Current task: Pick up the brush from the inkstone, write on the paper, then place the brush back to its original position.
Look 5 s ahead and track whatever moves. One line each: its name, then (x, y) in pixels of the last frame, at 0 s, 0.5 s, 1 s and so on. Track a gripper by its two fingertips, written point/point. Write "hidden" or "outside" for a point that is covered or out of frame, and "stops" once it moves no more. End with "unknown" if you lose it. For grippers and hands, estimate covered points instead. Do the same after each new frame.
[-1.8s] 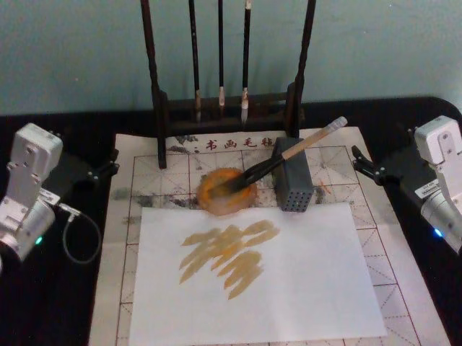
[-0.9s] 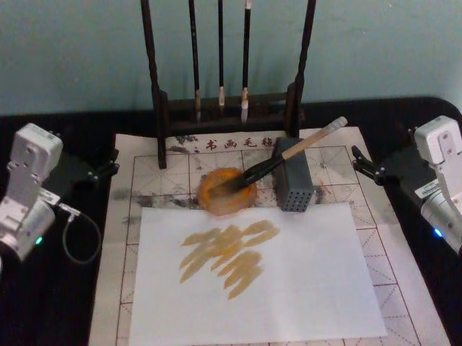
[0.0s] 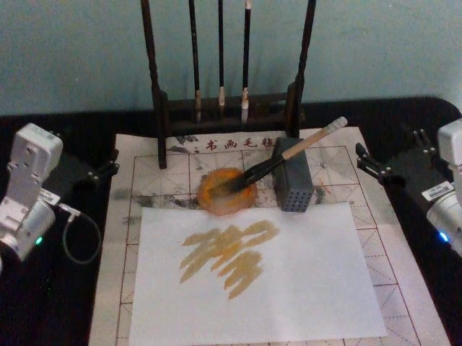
robot's right gripper: (359, 145)/(402, 125) (357, 144)/(397, 132) (338, 141)/(370, 136) (329, 129)/(351, 133) (322, 126)/(338, 136) (319, 124)/(331, 139) (315, 121)/(326, 136) (315, 120)/(326, 135) (316, 120)/(326, 135) (316, 120)/(325, 134) (318, 123)/(323, 131)

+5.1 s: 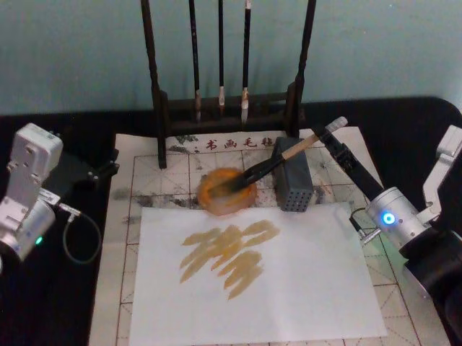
large calligraphy brush with wooden handle: (272, 161) (272, 161) (272, 160) (271, 157) (259, 162) (249, 182) (243, 200) (240, 210) (234, 216) (231, 220) (232, 223)
robot's right gripper: (319, 124)/(323, 130) (321, 127)/(322, 130) (320, 127)/(322, 130) (323, 119)/(324, 122) (306, 119)/(308, 121) (291, 132)/(293, 133) (282, 146)/(284, 145) (272, 157)/(274, 155) (265, 162)/(267, 160) (260, 166)/(262, 163) (261, 169)/(264, 166)

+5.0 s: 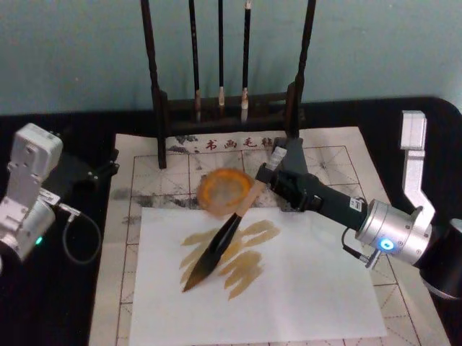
large calligraphy brush with wooden handle: (232, 223) (232, 227) (237, 223) (248, 214) (258, 204) (263, 186) (260, 176) (260, 165) (263, 157) stops
robot's right gripper: (261, 169)/(264, 166) (260, 174)/(263, 171) (266, 170)/(269, 168) (278, 163)/(281, 160) (290, 154)/(292, 152) (298, 138)/(301, 136) (300, 129)/(303, 129) (303, 122)/(307, 121) (309, 117)/(313, 118) (308, 121)/(311, 122) (309, 124)/(313, 125)

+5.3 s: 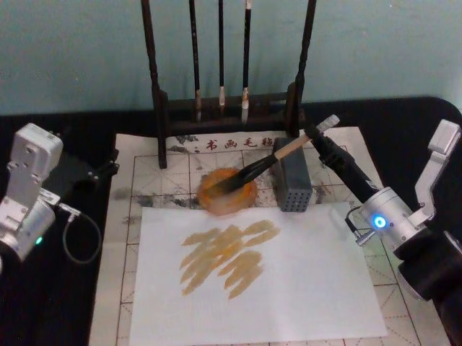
robot's right gripper: (312, 126)/(316, 128) (316, 131)/(320, 133) (317, 132)/(320, 134) (316, 132)/(320, 133) (313, 130)/(321, 133) (309, 128)/(325, 135) (308, 127)/(326, 136) (315, 125)/(334, 134) (325, 154)/(353, 154) (331, 155)/(367, 151) (326, 150)/(364, 145)

